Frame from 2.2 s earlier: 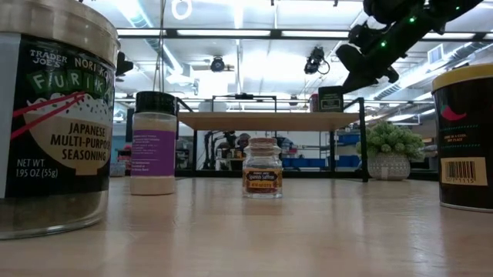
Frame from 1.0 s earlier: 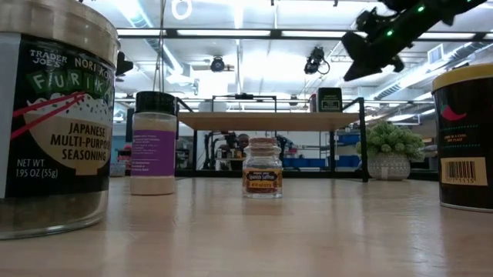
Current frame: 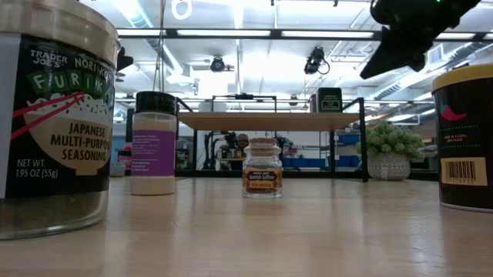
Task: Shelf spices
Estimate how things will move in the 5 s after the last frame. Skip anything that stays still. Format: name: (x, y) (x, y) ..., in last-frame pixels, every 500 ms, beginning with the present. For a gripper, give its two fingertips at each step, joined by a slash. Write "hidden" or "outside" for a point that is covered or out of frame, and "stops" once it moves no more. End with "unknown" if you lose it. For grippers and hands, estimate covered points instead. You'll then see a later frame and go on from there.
robot's left gripper: (131, 59)/(124, 51) (131, 59)/(124, 51) (131, 59)/(124, 50) (131, 59)/(124, 51) (131, 56)/(124, 47) (132, 46)/(125, 34) (131, 37)/(124, 23) (159, 36)/(156, 26) (190, 38)/(190, 29) (192, 54)/(196, 39) (193, 57)/(198, 36)
robot's right gripper: (360, 76)/(360, 76) (340, 83)/(340, 83) (332, 75)/(332, 75) stops

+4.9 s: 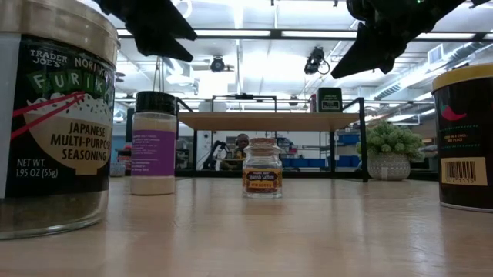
furikake seasoning jar: (54, 119) (54, 119) (54, 119) (54, 119) (54, 119) (54, 119) (54, 119) (58, 119) (78, 120) (87, 120) (106, 106)
robot's left gripper: (192, 57)/(197, 37) (200, 46)/(204, 20) (193, 57)/(190, 31) (176, 46)/(163, 2) (126, 16)/outside (59, 15)/outside (23, 92)/outside (37, 130)/outside (112, 128)/(84, 87) (149, 116)/(135, 78) (152, 109)/(144, 79)
robot's right gripper: (333, 75)/(333, 75) (333, 75)/(333, 75) (333, 75)/(333, 75) (336, 75)/(336, 76) (358, 54)/(358, 54) (367, 48)/(367, 48) (365, 44)/(365, 44) stops

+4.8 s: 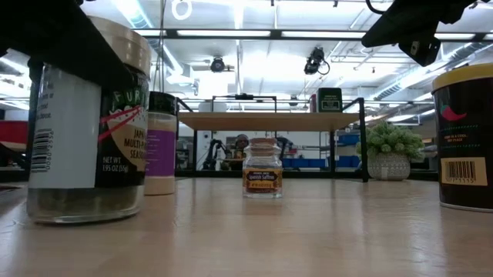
furikake seasoning jar: (89, 120) (132, 86) (174, 52) (216, 18) (219, 60) (222, 92) stops
robot's left gripper: (152, 110)/(143, 81) (155, 100)/(144, 65) outside (229, 16)/(230, 3) (224, 63)/(226, 54) (227, 93)/(231, 84) (228, 92)/(233, 82) (230, 73)/(235, 63) (217, 48)/(222, 39) (181, 11)/(181, 7) (169, 55)/(168, 52)
robot's right gripper: (365, 43)/(365, 43) (365, 43)/(365, 43) (368, 41)/(368, 41) (371, 37)/(371, 38) (364, 24)/(364, 24) (351, 31)/(351, 31) (351, 32)/(351, 33) (351, 32)/(351, 33) (350, 33)/(350, 34) (323, 37)/(323, 37) (242, 65)/(243, 65)

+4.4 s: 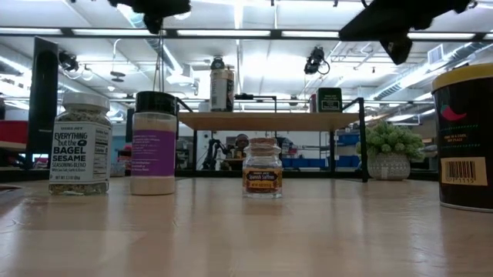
furikake seasoning jar: (222, 92) (220, 92) (217, 92) (215, 91) (211, 91) (208, 90) (206, 90) (205, 90) (205, 90) (208, 92) (212, 94)
robot's left gripper: (189, 10)/(188, 5) (169, 47)/(168, 44) (168, 62)/(167, 59) (168, 61)/(168, 58) (168, 61)/(168, 58) (168, 61)/(168, 58) (169, 60)/(168, 57) (169, 62)/(169, 59) (168, 67)/(168, 64) stops
robot's right gripper: (337, 37)/(337, 37) (256, 58)/(256, 58) (238, 90)/(238, 90) (223, 103)/(223, 103) (228, 94)/(228, 94) (211, 82)/(211, 82) (208, 82)/(208, 82) (210, 80)/(210, 80) (194, 86)/(194, 86) (203, 91)/(203, 91) (208, 89)/(208, 89)

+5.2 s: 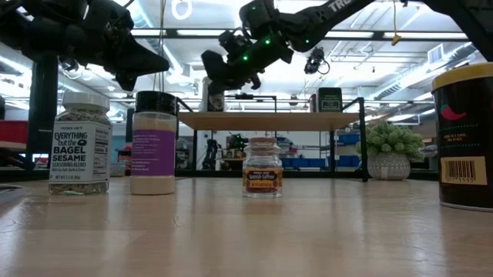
robot's left gripper: (169, 66)/(168, 63) (168, 71)/(167, 68) (174, 88)/(174, 86) (182, 74)/(183, 66) (184, 69)/(183, 55) (179, 62)/(176, 47) (176, 85)/(169, 71) (170, 97)/(161, 83) (169, 97)/(160, 83) (201, 74)/(194, 58) (207, 74)/(198, 50)
robot's right gripper: (209, 88)/(209, 88) (219, 72)/(219, 72) (286, 72)/(286, 72) (325, 46)/(325, 46) (338, 46)/(338, 46) (350, 54)/(350, 54) (352, 52)/(352, 52) stops

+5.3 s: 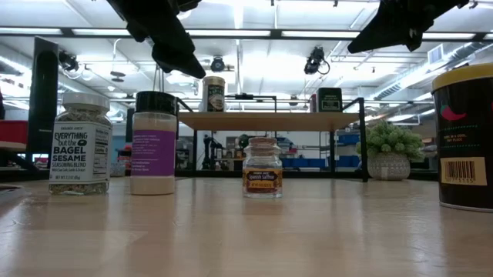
purple-label spice bottle: (154, 143) (154, 143) (156, 143) (159, 142) (217, 74) (241, 63) (240, 84) (239, 94) stops
robot's left gripper: (205, 75)/(196, 52) (177, 99)/(166, 78) (171, 127)/(157, 111) (178, 117)/(169, 107) (231, 54)/(230, 44) (237, 53)/(241, 46) (232, 87)/(236, 80) (237, 87)/(241, 81) (237, 92)/(241, 87) (239, 93)/(245, 85) (236, 85)/(242, 79)

